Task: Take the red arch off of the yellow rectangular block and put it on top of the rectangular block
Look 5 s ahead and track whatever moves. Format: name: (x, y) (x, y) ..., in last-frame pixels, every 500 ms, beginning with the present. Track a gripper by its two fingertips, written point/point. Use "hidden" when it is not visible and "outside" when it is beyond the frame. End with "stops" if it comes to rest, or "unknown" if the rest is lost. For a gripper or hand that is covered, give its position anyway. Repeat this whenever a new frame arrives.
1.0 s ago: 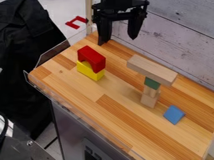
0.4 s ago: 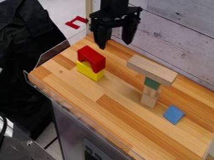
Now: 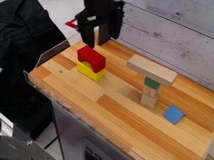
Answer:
red arch block: (92, 59) (92, 59) (94, 57) (93, 55) (116, 42) (144, 26) (164, 19) (165, 37) (171, 48) (167, 54) (162, 59)
black robot gripper: (92, 47)/(115, 39) (89, 59)/(111, 50) (90, 60)/(108, 52) (89, 58)/(104, 52) (111, 45)/(126, 38) (140, 30)/(155, 21) (161, 24)/(176, 13) (163, 42)/(178, 30) (168, 52)/(183, 41) (165, 57)/(179, 46) (160, 62)/(174, 51)

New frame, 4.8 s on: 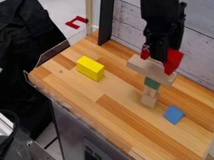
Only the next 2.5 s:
red arch block: (162, 58) (162, 60) (163, 62) (163, 65) stops
black robot gripper: (160, 61)/(174, 50) (161, 64)/(175, 53) (161, 66)/(175, 55) (161, 69)/(176, 56) (160, 63)/(179, 49) (147, 40)/(169, 27)

